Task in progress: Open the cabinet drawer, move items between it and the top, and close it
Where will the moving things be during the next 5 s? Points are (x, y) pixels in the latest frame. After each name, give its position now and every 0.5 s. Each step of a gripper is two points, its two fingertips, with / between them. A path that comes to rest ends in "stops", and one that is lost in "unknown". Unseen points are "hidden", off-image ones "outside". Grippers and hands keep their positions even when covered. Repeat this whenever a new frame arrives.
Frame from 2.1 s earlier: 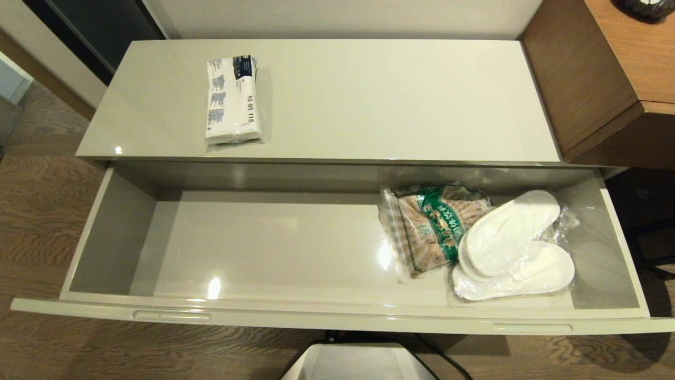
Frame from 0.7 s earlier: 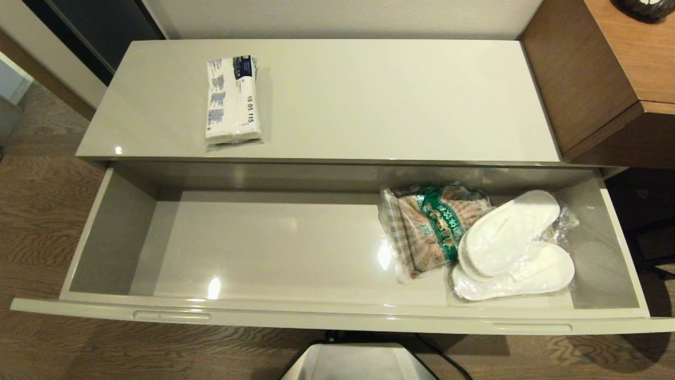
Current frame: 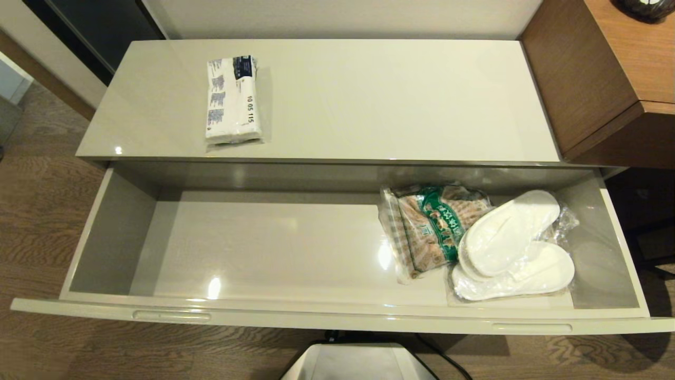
robot's right gripper: outside outside outside outside outside outside (557, 218)/(559, 219) (547, 223)/(556, 228) (526, 215)/(559, 236) (509, 208)/(548, 233) (500, 201)/(538, 228)

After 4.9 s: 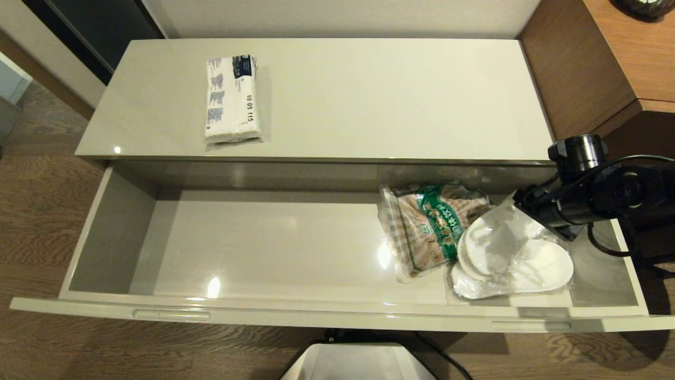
white slippers in plastic wrap: (512, 233) (512, 233) (511, 234) (509, 235) (506, 239) (505, 238) (508, 237) (508, 232) (514, 222) (542, 210) (533, 167)
robot's right gripper: (501, 202)/(540, 228) (496, 204)/(535, 231) (485, 206)/(524, 233) (476, 212)/(515, 238) (475, 222)/(514, 247) (476, 223)/(514, 249) (491, 225)/(514, 241) (502, 214)/(510, 220) (507, 199)/(515, 205) (553, 175)/(562, 183) (591, 99)/(600, 107)

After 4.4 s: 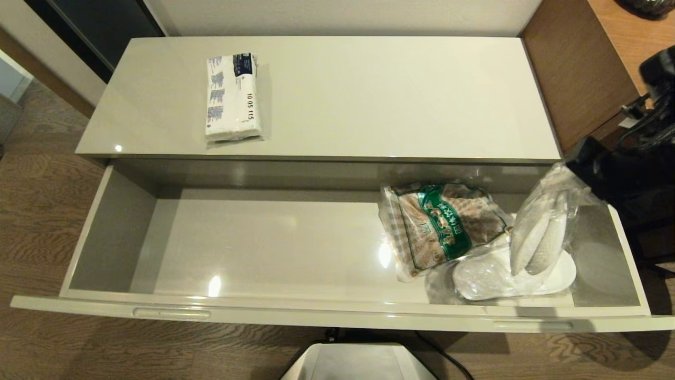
white slippers in plastic wrap: (544, 218) (535, 175) (525, 132) (523, 102) (530, 99) (532, 101) (535, 104) stops
robot's right gripper: (539, 187)/(548, 195) (596, 110)/(605, 118) (539, 86)/(548, 92) (514, 87)/(521, 90) (504, 100)/(523, 107) (500, 94)/(532, 105) (512, 72)/(552, 92) (532, 58)/(582, 85) (600, 141)/(647, 170) outside outside

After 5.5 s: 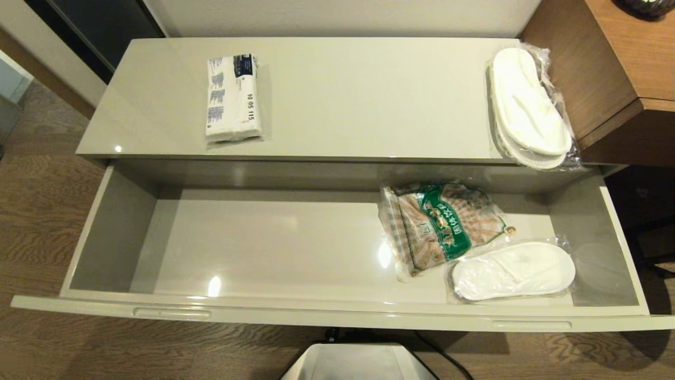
white slippers in plastic wrap: (532, 107) (532, 107) (531, 107) (529, 106) (526, 99) (523, 92) (528, 92) (556, 114) (583, 135) (595, 187) (574, 246)
robot's right gripper: outside outside outside (534, 133)/(551, 140) (496, 128)/(534, 131) (491, 135)/(538, 129) (505, 132)/(531, 128) (537, 123)/(552, 122) (573, 126)/(590, 126) (600, 261)/(617, 264) (598, 280)/(612, 275)

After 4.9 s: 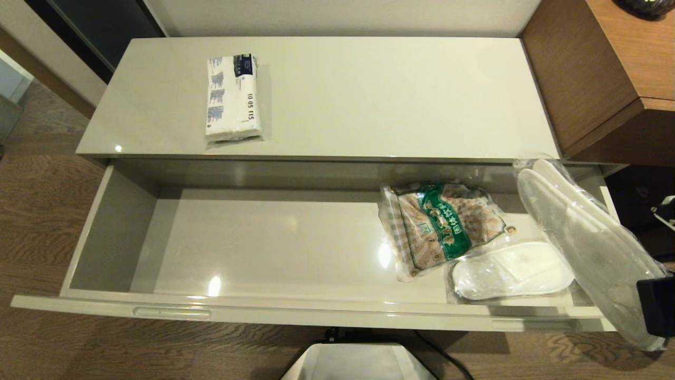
white slippers in plastic wrap: (591, 250) (527, 234) (508, 237) (506, 229) (486, 220) (471, 229) (465, 231) (461, 232) (451, 266) stops
robot's right gripper: (604, 289)/(620, 287) (537, 261)/(547, 256) (506, 283)/(512, 278) (528, 274)/(535, 267) (508, 252)/(513, 244) (514, 264)/(517, 253) (516, 264)/(519, 254) (504, 260)/(511, 244) (495, 260)/(515, 228) (478, 253)/(505, 217) (518, 180)/(574, 159)

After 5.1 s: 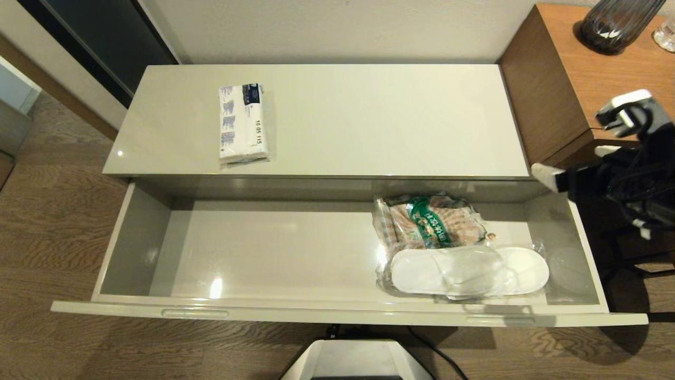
robot's right gripper: (529, 166)/(590, 147) (670, 124)/outside outside outside outside outside outside outside outside outside outside

